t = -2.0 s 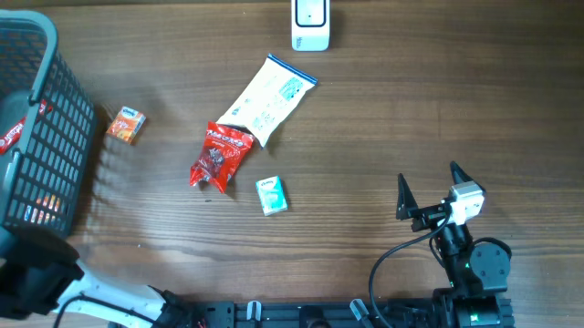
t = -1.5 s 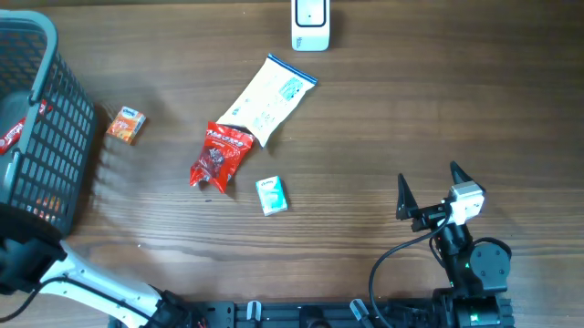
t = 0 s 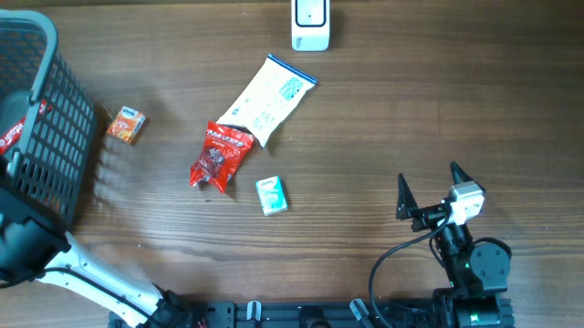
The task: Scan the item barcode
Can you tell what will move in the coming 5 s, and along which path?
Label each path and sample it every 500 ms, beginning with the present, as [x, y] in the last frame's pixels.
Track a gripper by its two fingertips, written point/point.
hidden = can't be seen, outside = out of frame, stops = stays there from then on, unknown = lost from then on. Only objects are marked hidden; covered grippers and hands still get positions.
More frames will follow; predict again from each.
small orange tissue pack: [44, 208] [44, 208] [44, 208] [36, 198] hidden [20, 89] [137, 98] [224, 132] [241, 179] [245, 178] [248, 177]
robot's left gripper: [37, 232]/[50, 193] [40, 220]/[46, 201] [42, 217]/[45, 204] [37, 205]/[38, 204] outside outside [136, 75]/[136, 75] [248, 128]/[254, 126] [229, 141]/[268, 125] [146, 76]/[187, 41] outside

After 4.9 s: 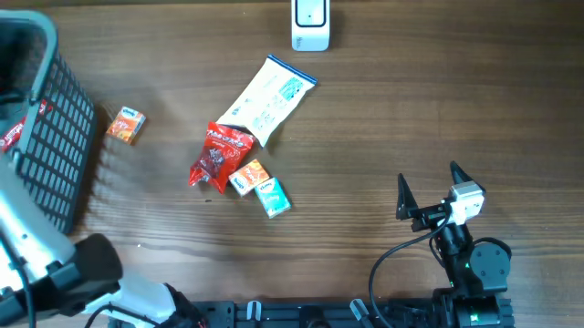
red stick sachet: [22, 128] [22, 128] [22, 128] [22, 128] [22, 128] [22, 128] [22, 128] [26, 130] [25, 129] [32, 129] [43, 130]
robot's left gripper: [1, 104]/[19, 45] outside outside [14, 137]/[11, 96] [25, 144]/[22, 105] [15, 161]/[15, 124] [18, 152]/[16, 116] [16, 164]/[17, 130] [14, 167]/[20, 149] [24, 157]/[36, 120] [3, 147]/[24, 113]

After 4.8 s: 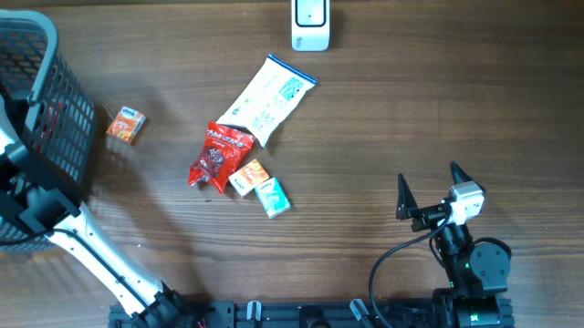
red stick sachet: [42, 130] [44, 131] [46, 131] [45, 132] [40, 135] [24, 128] [12, 85] [105, 74] [190, 103] [227, 138] [227, 138]
robot's left gripper: [19, 163]/[36, 126] [2, 131]/[40, 103] [20, 135]/[58, 114] [29, 140]/[65, 125] [44, 135]/[48, 133] [34, 125]/[34, 125] outside [121, 67]/[121, 67] [211, 112]/[211, 112] [211, 136]/[247, 120] [141, 114]/[174, 85]

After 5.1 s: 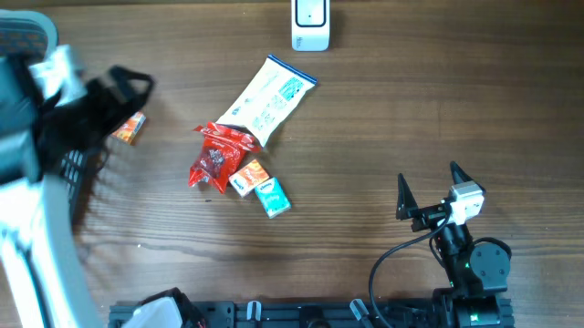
robot's left gripper: [115, 115]/[147, 84] [46, 168]/[86, 127] [71, 202]/[106, 157] [83, 215]/[113, 167] stops
robot's right gripper: [401, 174]/[450, 163] [401, 174]/[450, 163] [403, 174]/[451, 162] [406, 172]/[456, 162] [407, 198]/[433, 162] [392, 162]/[428, 129] [306, 148]/[334, 121] [268, 176]/[290, 137] [229, 139]/[254, 99] [245, 160]/[264, 122] [239, 158]/[250, 133]

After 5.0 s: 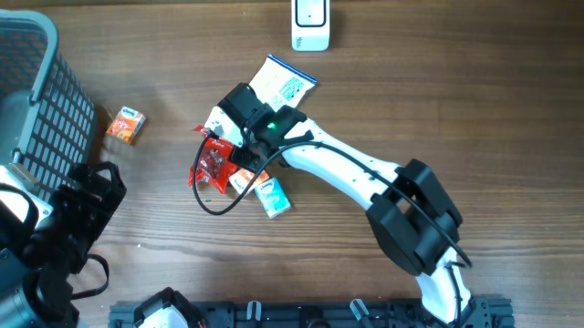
red stick sachet: [227, 138] [227, 138] [228, 138] [236, 138] [240, 138] [239, 140] [236, 143] [242, 138] [250, 131] stops
white pouch with blue edge: [269, 99] [272, 96] [273, 95] [273, 95] [273, 95] [274, 93] [276, 90] [278, 88] [280, 83] stops
robot's right gripper: [239, 158]/[250, 133] [241, 157]/[252, 131] [247, 144]/[247, 144] [248, 147]/[248, 146] [257, 155]/[263, 147] [262, 156]/[269, 146] [257, 162]/[263, 148] [261, 143]/[269, 125] [269, 136]/[279, 119] [263, 139]/[273, 120] [266, 133]/[267, 132]

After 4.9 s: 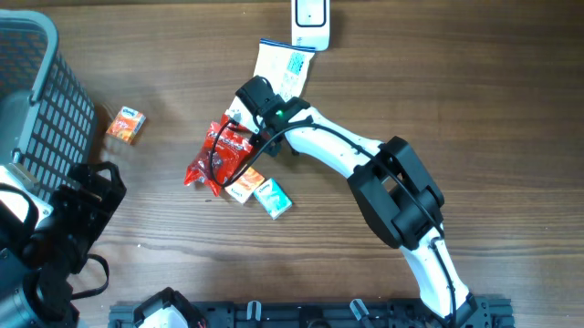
red stick sachet: [250, 130] [247, 133] [280, 108] [321, 56] [322, 53] [321, 51] [320, 49] [320, 49] [320, 48] [321, 40] [322, 33]
robot's right gripper: [266, 132]/[266, 132] [263, 145]/[264, 145] [283, 110]/[284, 110] [327, 75]/[327, 75] [326, 71]/[326, 71] [324, 64]/[324, 65] [324, 64]/[324, 65] [324, 64]/[324, 65] [324, 64]/[324, 64] [324, 62]/[324, 62] [324, 36]/[324, 36]

